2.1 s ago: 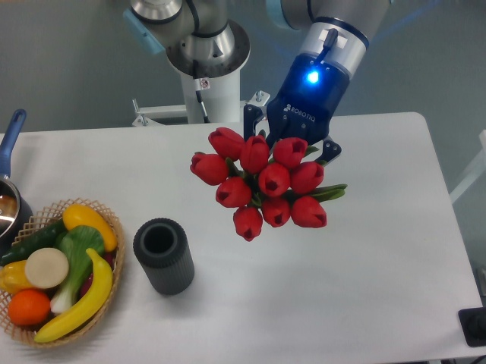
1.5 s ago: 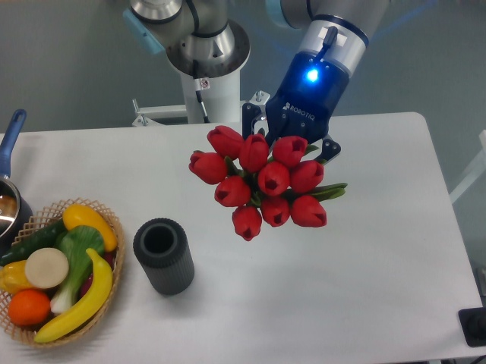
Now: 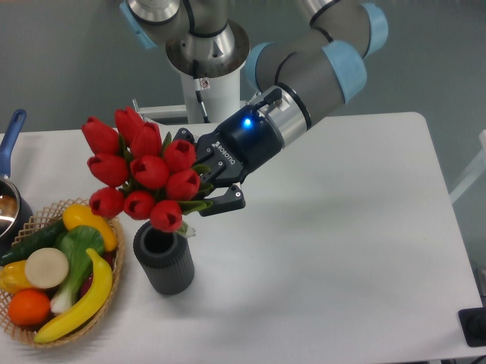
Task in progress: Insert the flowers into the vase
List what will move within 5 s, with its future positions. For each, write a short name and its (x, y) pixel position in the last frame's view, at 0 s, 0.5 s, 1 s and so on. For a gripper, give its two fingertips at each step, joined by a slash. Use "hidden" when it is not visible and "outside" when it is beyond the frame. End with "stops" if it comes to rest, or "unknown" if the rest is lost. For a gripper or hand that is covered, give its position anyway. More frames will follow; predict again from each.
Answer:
red tulip bouquet: (147, 171) (150, 167) (145, 177) (144, 185) (144, 193) (149, 201) (155, 210) (160, 221) (163, 225) stops
gripper: (159, 219)/(146, 201) (151, 215)/(140, 196) (145, 220)/(134, 201) (138, 228)/(128, 209) (139, 231)/(129, 213) (147, 232)/(137, 214) (152, 242)/(142, 224) (156, 250)/(146, 232) (160, 252)/(150, 235) stops

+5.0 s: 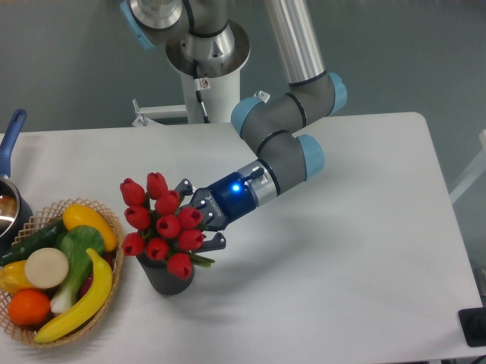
red tulip bouquet: (165, 224) (168, 217) (165, 215) (161, 212) (160, 208) (161, 203) (155, 202) (151, 204) stops
gripper: (161, 251)/(150, 231) (164, 253)/(149, 228) (169, 257)/(148, 221) (172, 258)/(148, 216) (172, 254)/(147, 213) (178, 247)/(153, 210) (188, 242)/(162, 208) (209, 231)/(181, 201) (236, 217)/(207, 192) (307, 159)/(262, 147) (360, 115)/(319, 99)

